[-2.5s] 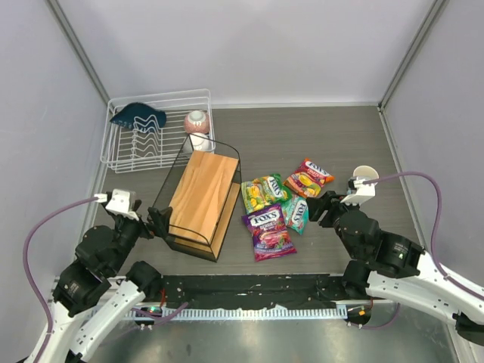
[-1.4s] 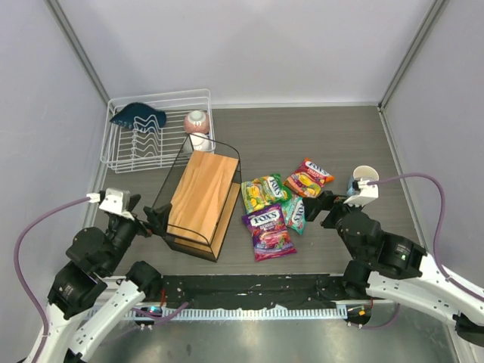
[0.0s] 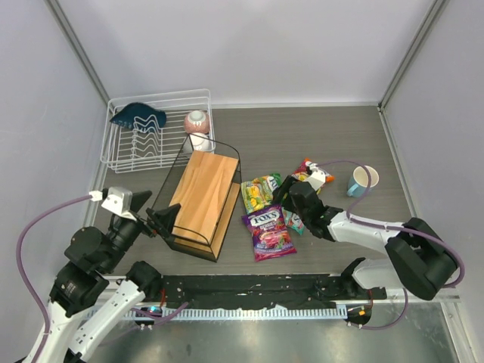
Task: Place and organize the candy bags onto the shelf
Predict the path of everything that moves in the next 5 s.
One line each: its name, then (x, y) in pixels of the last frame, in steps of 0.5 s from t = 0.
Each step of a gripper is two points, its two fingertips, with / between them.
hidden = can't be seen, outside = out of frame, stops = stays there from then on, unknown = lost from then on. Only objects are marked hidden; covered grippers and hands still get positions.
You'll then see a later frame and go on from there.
green and yellow candy bag: (265, 192) (264, 191) (265, 188) (281, 174) (279, 200) (281, 239) (279, 263) stops
robot's left gripper: (152, 191)/(180, 203) (152, 192)/(179, 204) (150, 194)/(178, 206) (149, 195)/(177, 207) (149, 195)/(177, 207) (148, 195)/(176, 207) (147, 194)/(175, 206) (200, 182)/(220, 200) (255, 208)/(270, 232) (258, 235)/(274, 257) (264, 241)/(276, 256)
robot's right gripper: (275, 192)/(291, 198) (274, 191)/(286, 197) (281, 191)/(281, 191) (285, 171)/(286, 171) (286, 194)/(287, 194) (287, 230)/(287, 229) (286, 217)/(305, 213) (307, 206)/(327, 210) (317, 202)/(336, 209) (321, 201)/(341, 209) (323, 202)/(342, 209)

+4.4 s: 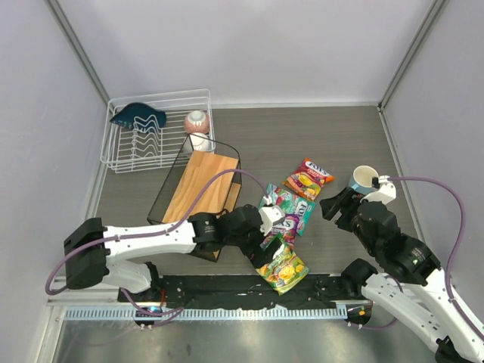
green and yellow candy bag: (279, 264) (279, 264) (280, 265) (281, 238) (294, 201) (300, 183) (302, 172) (299, 166) (299, 167) (295, 171) (290, 173)
robot's left gripper: (256, 236)/(272, 259) (263, 238)/(276, 256) (271, 251)/(272, 252) (278, 236)/(278, 236) (286, 194)/(286, 195) (279, 160)/(280, 160) (294, 166)/(294, 166) (296, 165)/(297, 165) (293, 164)/(293, 164) (287, 169)/(287, 169) (270, 168)/(270, 168)
robot's right gripper: (321, 201)/(341, 209) (323, 202)/(342, 209) (325, 202)/(343, 209) (326, 202)/(345, 210) (317, 202)/(331, 207) (311, 197)/(323, 195) (302, 193)/(312, 186) (294, 192)/(301, 182) (296, 197)/(297, 181) (294, 198)/(292, 182) (297, 197)/(297, 187)

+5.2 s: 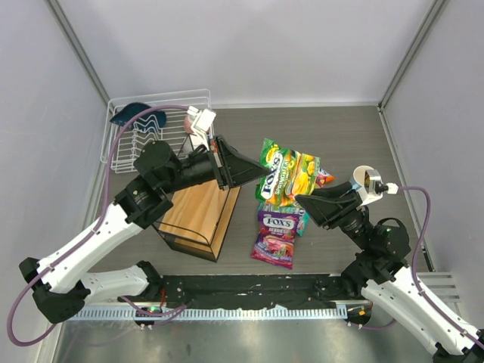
green and yellow candy bag: (287, 173) (284, 170) (269, 170) (247, 174) (221, 191) (208, 196) (199, 203) (193, 209) (192, 213) stops
robot's left gripper: (268, 169)/(268, 170) (258, 167)/(263, 172) (207, 157)/(229, 170) (162, 162)/(190, 172) (154, 165)/(184, 175) (156, 167)/(185, 177) (156, 169)/(186, 178) (157, 169)/(186, 179) (157, 170)/(186, 180) stops
robot's right gripper: (296, 195)/(296, 189) (295, 190)/(295, 190) (291, 177)/(291, 177) (259, 183)/(259, 183) (230, 202)/(231, 202) (214, 207)/(215, 207) (203, 212)/(204, 212) (198, 215)/(198, 215) (198, 221)/(199, 221) (199, 223)/(202, 223) (198, 223)/(205, 222)

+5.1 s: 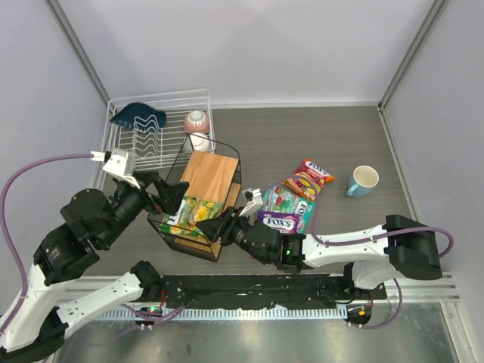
robot's left gripper: (160, 172)/(189, 182) (159, 172)/(188, 182) (159, 173)/(188, 182) (159, 173)/(188, 182) (158, 173)/(187, 183) (159, 174)/(188, 184) (159, 175)/(187, 184) (157, 175)/(186, 185) (158, 176)/(187, 186) (159, 176)/(187, 185) (176, 175)/(204, 186)
robot's right gripper: (197, 223)/(205, 222) (198, 220)/(208, 220) (203, 220)/(213, 222) (212, 211)/(221, 214) (212, 212)/(215, 213) (217, 213)/(217, 213) (218, 211)/(218, 211) (216, 212)/(216, 212) (211, 210)/(221, 213) (249, 199)/(259, 207) (300, 192)/(312, 206)

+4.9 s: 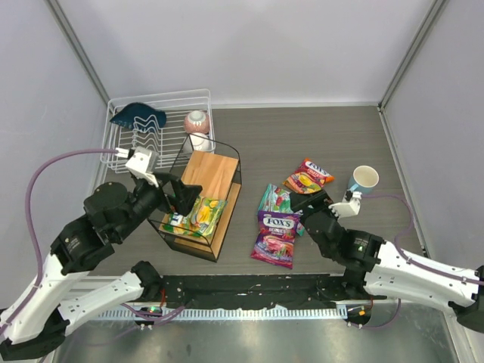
orange candy bag: (309, 179) (309, 179) (308, 179) (306, 177) (305, 177) (305, 176) (306, 175) (303, 183) (292, 211) (310, 231) (321, 234)
robot's left gripper: (174, 175)/(202, 186) (179, 176)/(206, 188) (179, 175)/(207, 188) (180, 176)/(208, 189) (184, 176)/(210, 190) (183, 177)/(210, 190) (184, 177)/(210, 191) (204, 176)/(228, 190) (211, 175)/(234, 191) (215, 176)/(238, 191) (218, 179)/(240, 194)
robot's right gripper: (292, 194)/(304, 207) (315, 189)/(328, 205) (307, 188)/(317, 199) (314, 186)/(314, 186) (307, 184)/(318, 193) (304, 185)/(312, 192) (309, 186)/(309, 186) (306, 164)/(306, 164) (292, 203)/(292, 203) (297, 216)/(316, 222) (322, 214)/(340, 228)

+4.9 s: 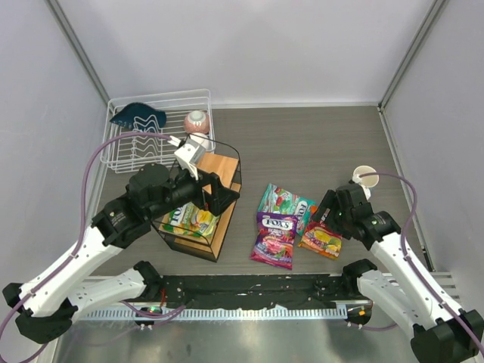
orange candy bag: (321, 234) (321, 233) (320, 231) (313, 218) (302, 203) (286, 205) (282, 202) (280, 197) (278, 192) (273, 181) (272, 169)
robot's left gripper: (217, 178)/(239, 193) (222, 180)/(244, 195) (223, 181)/(244, 196) (223, 183)/(244, 197) (236, 185)/(252, 199) (248, 182)/(257, 194) (260, 190)/(267, 199) (269, 200)/(272, 204) (270, 197)/(272, 198) (268, 186)/(269, 187) (265, 177)/(265, 179)
robot's right gripper: (313, 217)/(332, 228) (338, 218)/(354, 238) (324, 224)/(338, 242) (323, 224)/(323, 225) (311, 200)/(312, 201) (294, 203)/(294, 203) (290, 199)/(290, 199) (288, 194)/(289, 193) (292, 198)/(300, 187) (295, 192)/(300, 185) (296, 186)/(301, 182)

